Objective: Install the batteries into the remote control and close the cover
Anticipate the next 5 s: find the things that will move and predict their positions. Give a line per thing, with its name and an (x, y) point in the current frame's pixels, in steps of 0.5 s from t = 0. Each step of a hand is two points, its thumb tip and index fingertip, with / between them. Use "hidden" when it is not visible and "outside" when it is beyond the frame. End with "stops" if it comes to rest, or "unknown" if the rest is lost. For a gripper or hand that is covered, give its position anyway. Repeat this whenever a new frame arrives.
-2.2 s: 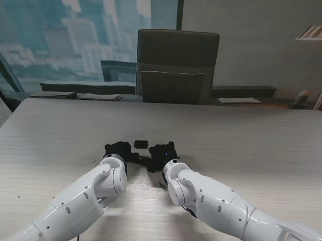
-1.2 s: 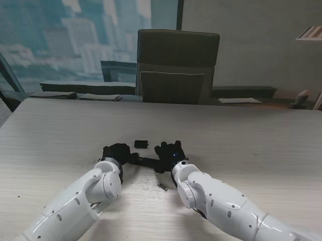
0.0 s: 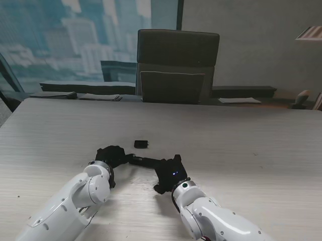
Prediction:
left robot hand: (134, 155)/(123, 158) (131, 155)/(120, 157) (130, 155)/(119, 157) (130, 155)/(119, 157) (130, 155)/(119, 157) (130, 155)/(119, 157) (129, 155)/(118, 157) (128, 155)/(117, 157) (125, 154)/(113, 156) stops
right robot hand: (155, 187)/(157, 172) (159, 189)/(157, 176) (162, 191)/(157, 180) (162, 190)/(157, 180) (161, 190)/(156, 179) (160, 187)/(154, 176) (155, 180)/(148, 169) (144, 168)/(140, 156) (136, 165)/(133, 155) (132, 164)/(130, 154) (131, 163)/(130, 154)

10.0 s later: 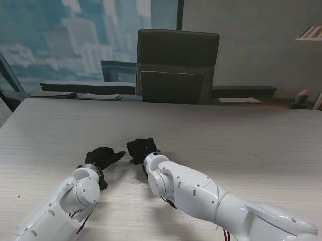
left robot hand: (125, 153)/(113, 156) (125, 156)/(115, 156) (126, 163)/(117, 158) (129, 165)/(121, 160) (132, 165)/(124, 160) (136, 164)/(129, 159) (135, 163)/(130, 158) (133, 162)/(129, 156) (130, 161)/(127, 154) stops
right robot hand: (134, 161)/(130, 152) (134, 161)/(130, 152) (134, 161)/(130, 152) (134, 161)/(130, 152) (134, 161)/(130, 152) (134, 161)/(130, 152) (135, 161)/(131, 152) (136, 159)/(133, 148) (137, 157)/(135, 143) (142, 165)/(144, 149) (146, 172)/(147, 154)

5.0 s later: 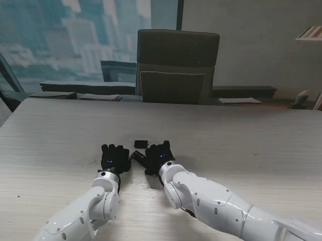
small battery: (139, 156) (137, 161) stops
left robot hand: (130, 160)/(127, 154) (134, 158)/(129, 153) (133, 157)/(129, 151) (134, 158)/(132, 151) (134, 159)/(133, 152) (133, 161)/(134, 153) (133, 162)/(135, 154) (134, 162)/(136, 154) (135, 162)/(138, 155) (136, 162)/(139, 154) (137, 162)/(139, 152)

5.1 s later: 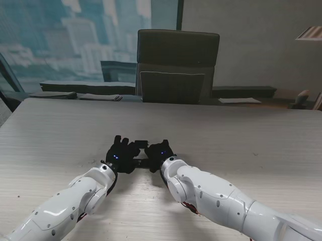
left robot hand: (137, 162)/(139, 152) (135, 155)/(131, 146) (133, 153)/(127, 148) (131, 154)/(124, 152) (132, 153)/(125, 152) (132, 152)/(125, 152) (131, 152)/(124, 152) (131, 152)/(123, 152) (130, 153)/(123, 152) (131, 154)/(125, 153) (135, 153)/(128, 153)
right robot hand: (151, 169)/(146, 155) (151, 169)/(146, 155) (151, 169)/(147, 155) (150, 168)/(147, 155) (153, 170)/(149, 155) (153, 171)/(152, 156) (154, 172)/(154, 156) (156, 173)/(155, 156) stops

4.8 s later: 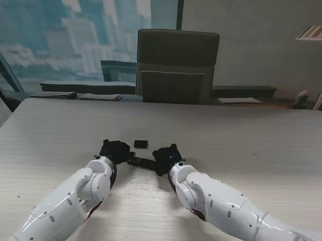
left robot hand: (135, 153)/(128, 153) (135, 153)/(127, 154) (136, 154)/(128, 155) (137, 156)/(128, 156) (138, 156)/(129, 157) (139, 157)/(129, 157) (139, 157)/(130, 157) (140, 157)/(131, 157) (142, 156)/(132, 156) stops

